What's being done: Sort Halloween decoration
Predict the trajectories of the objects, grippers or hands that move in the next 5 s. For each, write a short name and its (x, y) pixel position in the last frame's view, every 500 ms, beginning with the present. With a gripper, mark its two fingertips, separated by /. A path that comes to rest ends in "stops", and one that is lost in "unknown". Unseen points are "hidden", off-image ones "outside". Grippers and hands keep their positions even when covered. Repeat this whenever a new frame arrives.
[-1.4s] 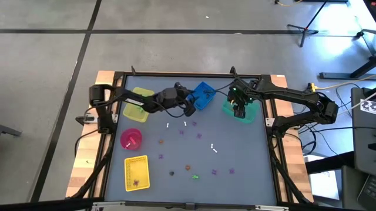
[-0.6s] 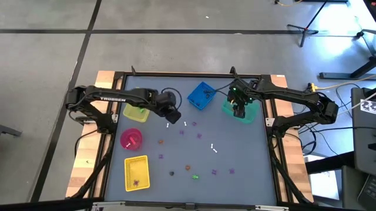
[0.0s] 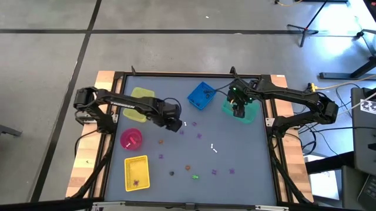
robot's left gripper: (166, 125)/(171, 127) (165, 128)/(171, 131) (166, 125)/(171, 126) (166, 125)/(171, 127) (165, 127)/(171, 129) (166, 128)/(170, 129) (166, 128)/(169, 130) (167, 129)/(169, 130) (168, 129)/(168, 129) (167, 128)/(168, 128) (159, 133)/(160, 134)

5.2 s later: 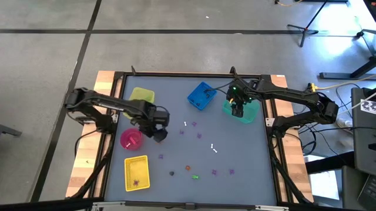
robot's left gripper: (150, 137)/(151, 137) (135, 138)/(135, 138) (132, 137)/(132, 138) (128, 135)/(129, 137) (131, 133)/(134, 137) (151, 135)/(153, 139) (162, 147)/(163, 152) (162, 153)/(162, 158) (163, 155)/(163, 160) stops

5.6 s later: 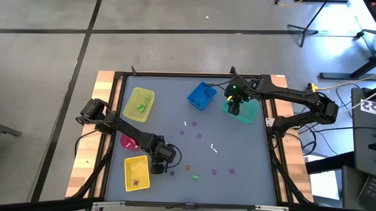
robot's left gripper: (161, 157)/(161, 160) (160, 158)/(160, 161) (158, 158)/(158, 161) (143, 169)/(143, 172) (138, 172)/(139, 175) (138, 168)/(139, 174) (160, 165)/(162, 172) (174, 165)/(175, 172) (171, 172)/(172, 179) stops

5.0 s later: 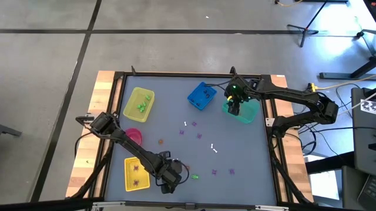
robot's left gripper: (171, 170)/(172, 177) (172, 172)/(172, 176) (172, 172)/(172, 175) (180, 166)/(180, 169) (197, 131)/(198, 134) (201, 102)/(201, 105) (204, 93)/(205, 96) (204, 91)/(206, 97) (206, 94)/(208, 99) (196, 107)/(197, 113) (197, 126)/(197, 132)
robot's right gripper: (227, 104)/(229, 97) (227, 104)/(229, 97) (227, 104)/(229, 97) (227, 104)/(229, 97) (227, 104)/(229, 97) (227, 104)/(229, 97) (227, 104)/(229, 97) (227, 104)/(229, 97) (223, 110)/(224, 103) (225, 127)/(225, 119) (229, 143)/(232, 136)

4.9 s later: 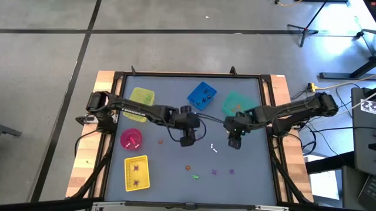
robot's left gripper: (195, 123)/(196, 129) (199, 131)/(199, 137) (199, 136)/(197, 143) (196, 144)/(193, 150) (181, 147)/(179, 152) (185, 147)/(184, 154) stops
robot's right gripper: (229, 140)/(231, 132) (229, 155)/(235, 151) (224, 158)/(230, 155) (219, 144)/(225, 140) (228, 161)/(234, 158) (229, 171)/(235, 168) (228, 173)/(235, 171) stops

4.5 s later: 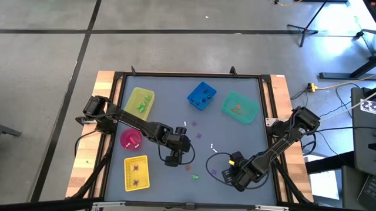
robot's right gripper: (230, 172)/(232, 171) (230, 172)/(232, 171) (230, 172)/(232, 171) (229, 171)/(232, 170) (226, 169)/(228, 169) (223, 167)/(225, 166) (222, 168)/(224, 167) (223, 167)/(226, 167) (220, 166)/(222, 164) (220, 169)/(223, 161) (221, 168)/(223, 161)

